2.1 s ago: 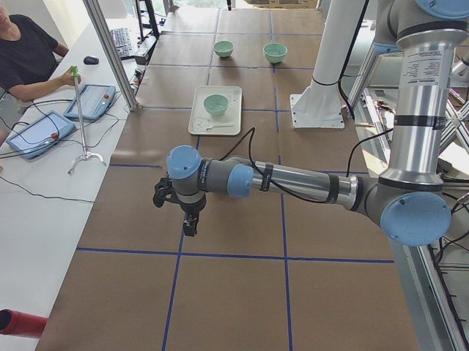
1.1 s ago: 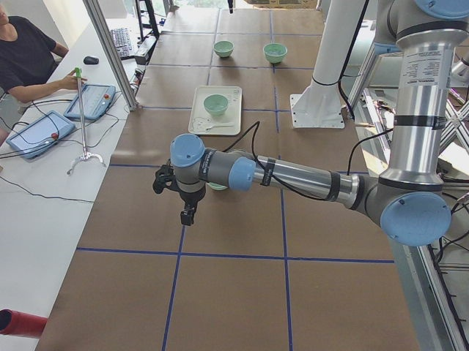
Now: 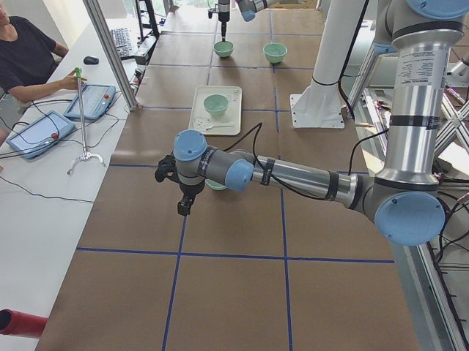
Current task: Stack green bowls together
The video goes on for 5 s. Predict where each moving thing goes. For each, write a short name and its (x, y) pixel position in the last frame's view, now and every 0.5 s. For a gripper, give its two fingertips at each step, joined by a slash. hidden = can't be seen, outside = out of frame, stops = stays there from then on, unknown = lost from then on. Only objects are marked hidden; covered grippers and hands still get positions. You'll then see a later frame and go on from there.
green bowl: (224, 49) (224, 49) (223, 52) (222, 63) (221, 75) (218, 87) (216, 96) (217, 99) stops
left gripper: (182, 216)/(185, 213) (182, 215)/(185, 212) (183, 214)/(185, 211) (185, 209)/(187, 206) (186, 204)/(188, 201) (187, 203)/(189, 200) (188, 203)/(190, 200) (189, 202)/(191, 199) (200, 197)/(202, 193) (212, 192)/(213, 187) (214, 193)/(215, 189)
right gripper: (223, 41)/(224, 39) (223, 44)/(224, 42) (224, 49)/(224, 47) (224, 60)/(225, 58) (224, 71)/(226, 69) (221, 82)/(223, 80) (219, 90)/(221, 88) (220, 90)/(221, 88) (215, 77)/(219, 74) (210, 63)/(217, 60) (211, 52)/(217, 49)

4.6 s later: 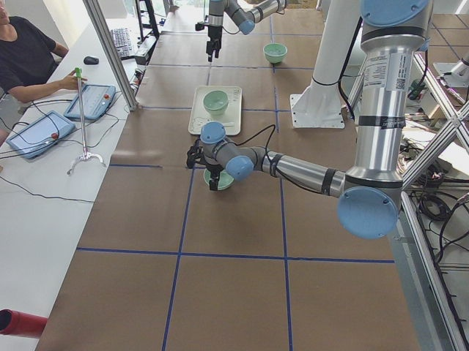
green bowl: (218, 179) (218, 179) (217, 162) (216, 133) (214, 103) (216, 97) stops
left gripper: (213, 191)/(215, 186) (214, 193)/(215, 189) (215, 176)/(215, 172) (214, 144)/(215, 141) (214, 112)/(215, 109) (219, 106)/(220, 103) (217, 107)/(218, 104) (215, 109)/(216, 106) (212, 112)/(214, 108) (204, 129)/(206, 126) (193, 165)/(195, 162)
right gripper: (210, 61)/(217, 58) (211, 50)/(217, 47) (213, 44)/(218, 42) (216, 43)/(220, 40) (218, 41)/(221, 39) (218, 41)/(221, 39) (218, 41)/(221, 39) (218, 41)/(221, 38) (218, 40)/(221, 38) (218, 34)/(220, 33) (219, 25)/(221, 23)

